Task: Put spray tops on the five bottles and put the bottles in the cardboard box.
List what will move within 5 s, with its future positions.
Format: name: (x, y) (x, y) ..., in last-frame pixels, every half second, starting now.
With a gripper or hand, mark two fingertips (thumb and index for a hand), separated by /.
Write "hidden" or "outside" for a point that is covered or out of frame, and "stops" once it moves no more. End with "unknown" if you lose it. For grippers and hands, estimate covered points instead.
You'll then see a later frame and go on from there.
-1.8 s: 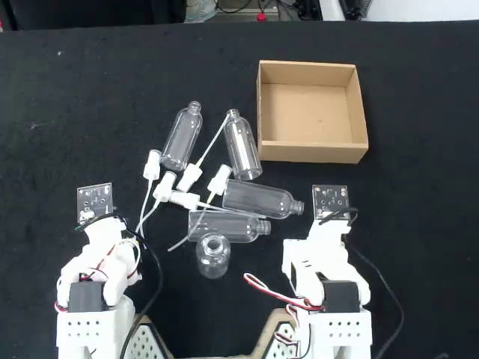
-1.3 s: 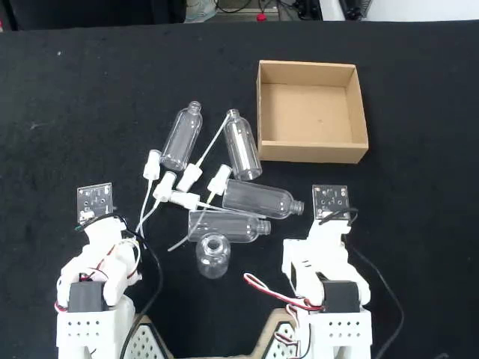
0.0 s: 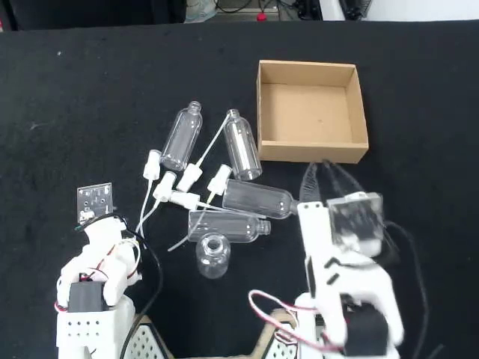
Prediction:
right gripper: (313, 163)/(325, 161) (238, 211)/(272, 179) (204, 242)/(241, 199) (192, 266)/(222, 220) (191, 269)/(218, 221) (190, 272)/(215, 223) (192, 266)/(217, 224) (196, 263)/(220, 226) (197, 264)/(222, 226) (195, 262)/(222, 223) (194, 261)/(219, 227)

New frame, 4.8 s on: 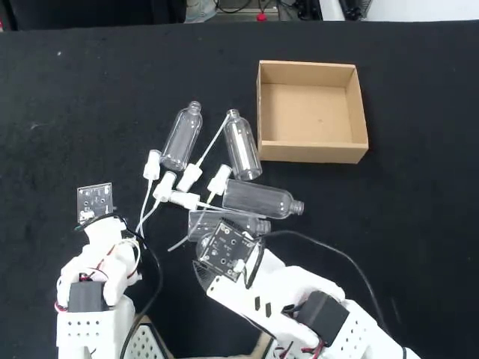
clear plastic bottle: (213, 256) (213, 256) (236, 234) (268, 197) (276, 167) (275, 161) (278, 166) stops
left gripper: (100, 218)/(108, 216) (100, 218)/(108, 216) (100, 218)/(108, 216) (100, 218)/(108, 216) (100, 218)/(108, 216) (95, 218)/(103, 216) (69, 213)/(79, 211) (42, 183)/(57, 180) (34, 160)/(51, 156) (98, 161)/(112, 160) (132, 162)/(146, 162)
right gripper: (193, 260)/(222, 220) (195, 263)/(216, 236) (216, 240)/(243, 212) (248, 200)/(282, 171) (256, 163)/(290, 147) (254, 159)/(291, 145) (256, 165)/(293, 151) stops

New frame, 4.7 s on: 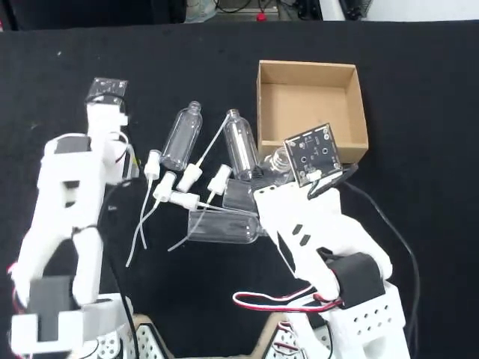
clear plastic bottle: (277, 168) (277, 168) (277, 168) (277, 168) (277, 168) (277, 168) (276, 170) (276, 172) (256, 179) (251, 179) (247, 179)
white spray top with tube: (149, 187) (149, 187) (147, 186) (143, 185) (138, 183) (134, 182) (127, 186) (97, 194) (121, 175) (154, 157) (188, 140)
left gripper: (124, 162)/(136, 162) (138, 162)/(152, 162) (146, 162)/(161, 162) (145, 160)/(160, 161) (143, 158)/(159, 160) (142, 156)/(159, 159) (135, 162)/(151, 165) (110, 162)/(127, 165) (127, 141)/(146, 143) (153, 127)/(179, 132) (180, 113)/(212, 121)
right gripper: (256, 167)/(293, 152) (256, 167)/(293, 152) (256, 167)/(293, 152) (256, 167)/(293, 152) (256, 167)/(293, 152) (256, 167)/(293, 152) (255, 169)/(292, 154) (255, 173)/(290, 156) (235, 182)/(269, 160) (230, 182)/(264, 158) (225, 182)/(259, 157)

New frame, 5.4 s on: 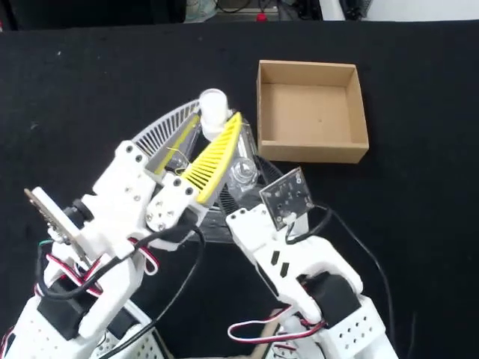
clear plastic bottle: (243, 179) (243, 180) (243, 181) (243, 182) (243, 181) (251, 180) (275, 158) (287, 104) (280, 75) (287, 76) (288, 76)
white spray top with tube: (214, 126) (226, 122) (238, 118) (247, 120) (248, 141) (253, 163) (279, 138) (287, 83) (278, 54) (288, 52) (294, 55)
left gripper: (201, 102)/(239, 113) (216, 97)/(251, 110) (231, 92)/(263, 107) (243, 93)/(274, 110) (236, 92)/(273, 111) (154, 101)/(193, 107) (54, 140)/(90, 131) (74, 164)/(106, 155) (101, 169)/(132, 164) stops
right gripper: (221, 182)/(255, 156) (221, 183)/(256, 156) (222, 184)/(256, 156) (222, 184)/(257, 156) (222, 184)/(256, 156) (230, 179)/(266, 153) (254, 153)/(292, 135) (263, 107)/(303, 95) (256, 76)/(295, 67) (267, 67)/(304, 64) (273, 64)/(307, 70)

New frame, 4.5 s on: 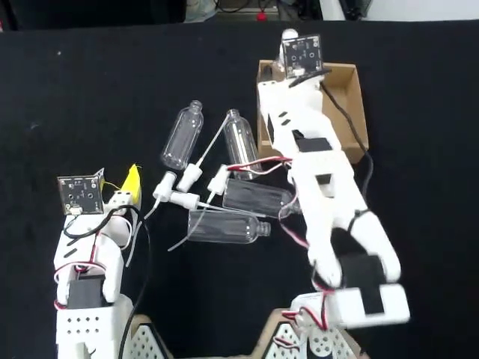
clear plastic bottle: (287, 76) (288, 76) (287, 72) (286, 71) (285, 73) (284, 75) (282, 78) (280, 81) stops
white spray top with tube: (288, 52) (294, 55) (296, 51) (295, 50) (294, 52) (292, 54) (288, 56) (284, 58) stops
right gripper: (267, 67)/(304, 64) (273, 64)/(307, 70) (275, 59)/(308, 68) (274, 57)/(306, 67) (272, 59)/(305, 69) (271, 61)/(303, 70) (267, 64)/(301, 71) (264, 67)/(300, 71) (262, 69)/(312, 72) (263, 71)/(327, 72) (266, 75)/(333, 76)
human hand: outside (302, 358)/(296, 351) (300, 354)/(297, 342) (291, 353)/(290, 337) (279, 355)/(279, 337) (267, 357)/(269, 337) (267, 356)/(265, 332) (266, 356)/(261, 326) (269, 357)/(261, 322) (284, 357)/(276, 331) outside

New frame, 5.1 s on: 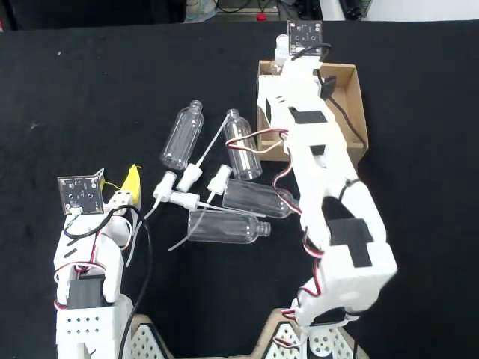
clear plastic bottle: (227, 227) (227, 227) (227, 227) (227, 227) (227, 227) hidden hidden (237, 245) (237, 245) (234, 249) (286, 211)
left gripper: (103, 168)/(135, 165) (103, 168)/(135, 165) (103, 168)/(135, 165) (75, 174)/(105, 163) (57, 177)/(85, 162) stops
right gripper: (267, 76)/(335, 76) (256, 111)/(308, 98) (245, 147)/(282, 120) (225, 189)/(254, 158) (213, 208)/(242, 177) (211, 228)/(234, 194) (218, 248)/(234, 210) (230, 258)/(241, 223) (234, 261)/(243, 229) (233, 265)/(242, 234) (284, 230)/(299, 200)

